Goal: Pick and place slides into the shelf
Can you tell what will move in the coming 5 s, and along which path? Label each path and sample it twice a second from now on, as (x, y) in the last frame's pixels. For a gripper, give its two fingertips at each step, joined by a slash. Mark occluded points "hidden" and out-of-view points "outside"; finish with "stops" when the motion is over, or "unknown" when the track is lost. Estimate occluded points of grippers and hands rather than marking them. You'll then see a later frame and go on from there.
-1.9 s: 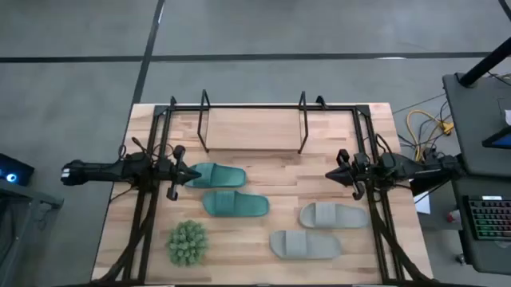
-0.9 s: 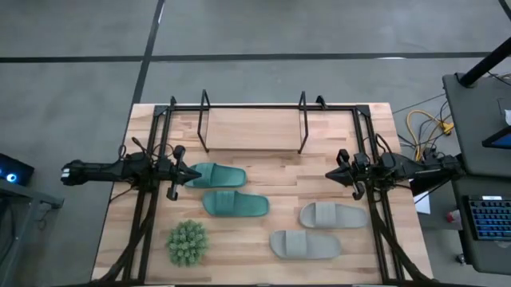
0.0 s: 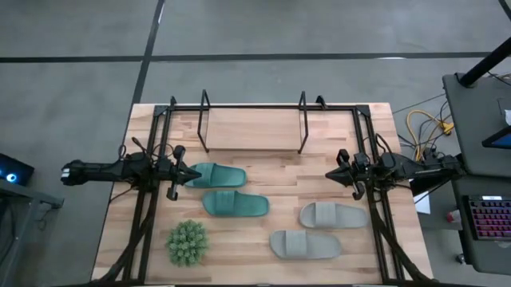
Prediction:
robot's left gripper: (203, 177)/(203, 177) (203, 177)/(203, 177) (202, 176)/(202, 176) (183, 142)/(183, 142) (194, 134)/(194, 138) (191, 126)/(191, 132) (193, 127)/(192, 133) stops
robot's right gripper: (326, 175)/(325, 175) (326, 175)/(326, 175) (328, 173)/(328, 173) (347, 140)/(347, 140) (340, 140)/(339, 135) (332, 139)/(331, 134) (327, 152)/(330, 151) (330, 176)/(334, 176) (338, 189)/(344, 189) (341, 201)/(348, 201) (334, 204)/(341, 204)

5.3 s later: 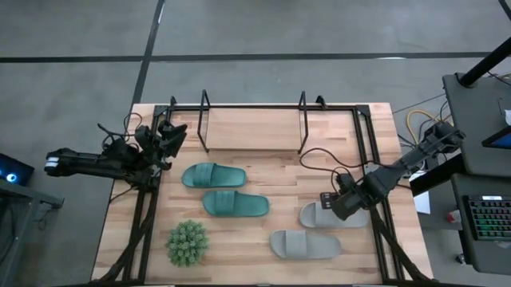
gray slide sandal: (334, 215) (333, 215) (333, 215) (332, 216) (331, 216) (331, 216) (328, 212) (321, 202) (313, 189) (306, 175) (303, 169)
robot's left gripper: (195, 130)/(195, 136) (195, 130)/(195, 136) (195, 130)/(195, 136) (195, 130)/(195, 136) (195, 130)/(195, 136) (195, 130)/(195, 136) (195, 130)/(195, 136) (196, 130)/(196, 136) (196, 130)/(196, 136) (202, 132)/(202, 138) (220, 136)/(221, 144)
robot's right gripper: (331, 204)/(337, 204) (327, 212)/(332, 213) (325, 210)/(331, 210) (325, 210)/(330, 210) (326, 212)/(328, 212) (326, 212)/(327, 212) (323, 208)/(324, 208) (317, 198)/(317, 198) (308, 185)/(308, 185) (303, 166)/(303, 166) (301, 166)/(301, 166)

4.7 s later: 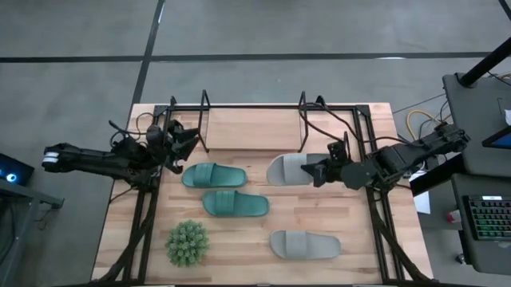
gray slide sandal: (303, 169) (303, 168) (301, 157) (300, 153) (300, 153) (300, 153) (299, 153) (295, 156) (292, 155) stops
robot's left gripper: (208, 134)/(208, 141) (228, 140)/(229, 148) (243, 157)/(242, 161) (249, 160)/(248, 162) (256, 158)/(256, 159) (261, 158)/(262, 160) (262, 157)/(263, 158) (263, 153)/(263, 156) (263, 154)/(264, 157) stops
robot's right gripper: (302, 166)/(302, 166) (301, 165)/(301, 165) (299, 155)/(299, 155) (297, 152)/(297, 152) (296, 151)/(296, 151) (296, 152)/(296, 152) (296, 152)/(296, 152) (291, 155)/(291, 155) stops

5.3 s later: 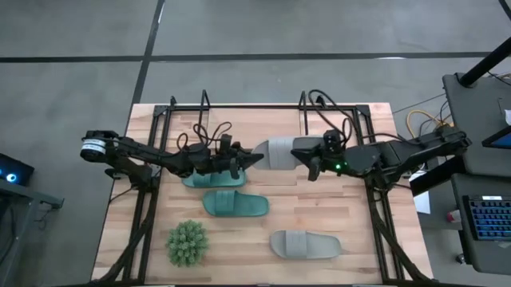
gray slide sandal: (291, 152) (285, 135) (266, 110) (249, 89) (253, 93) (262, 100) (265, 103) (266, 103) (266, 103) (269, 102) (274, 99)
robot's left gripper: (263, 155)/(263, 155) (256, 142)/(256, 142) (226, 111)/(227, 111) (221, 108)/(222, 108) (229, 112)/(229, 113) (236, 117)/(236, 117) (237, 119)/(237, 119) (235, 117)/(235, 117) (236, 118)/(236, 119) stops
robot's right gripper: (292, 150)/(292, 150) (304, 139)/(304, 138) (306, 131)/(306, 130) (285, 139)/(291, 129) (271, 137)/(280, 126) (267, 130)/(276, 119) (268, 127)/(277, 116) (287, 110)/(295, 105) (284, 101)/(291, 98) (284, 97)/(288, 94) (285, 96)/(286, 95)

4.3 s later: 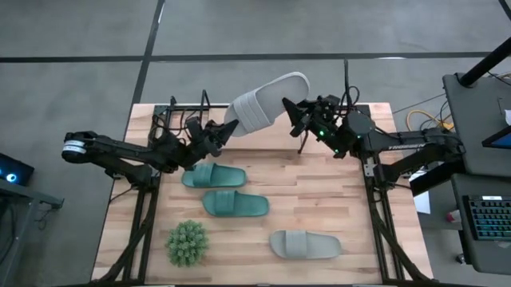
gray slide sandal: (267, 104) (272, 101) (278, 97) (282, 96) (280, 104) (271, 112) (266, 116) (266, 116) (266, 116) (263, 121) (262, 127)
robot's left gripper: (237, 120)/(237, 121) (238, 121)/(238, 121) (239, 122)/(240, 124) (238, 125)/(241, 132) (234, 129)/(238, 139) (235, 131)/(240, 139) (244, 136)/(248, 144) (248, 136)/(251, 142) (246, 134)/(249, 140) stops
robot's right gripper: (283, 98)/(289, 95) (285, 96)/(286, 95) (288, 94)/(289, 93) (301, 91)/(302, 90) (296, 93)/(297, 93) (282, 102)/(283, 102) (277, 102)/(278, 102) (278, 102)/(278, 102) (277, 103)/(278, 103) (273, 107)/(274, 108) (270, 113)/(271, 114)

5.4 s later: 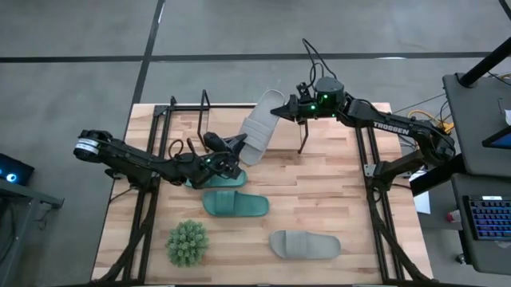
gray slide sandal: (260, 127) (259, 124) (249, 118) (242, 121) (237, 130) (232, 132) (227, 130) stops
robot's left gripper: (246, 134)/(246, 135) (243, 127)/(243, 127) (237, 124)/(237, 124) (228, 125)/(228, 125) (230, 137)/(230, 137) (228, 139)/(228, 139) (220, 135)/(220, 135) (218, 134)/(218, 134) (218, 133)/(218, 133) (219, 133)/(219, 134) (220, 133)/(223, 137)
robot's right gripper: (270, 114)/(271, 115) (269, 111)/(270, 112) (269, 107)/(272, 109) (273, 87)/(275, 87) (276, 88)/(278, 88) stops

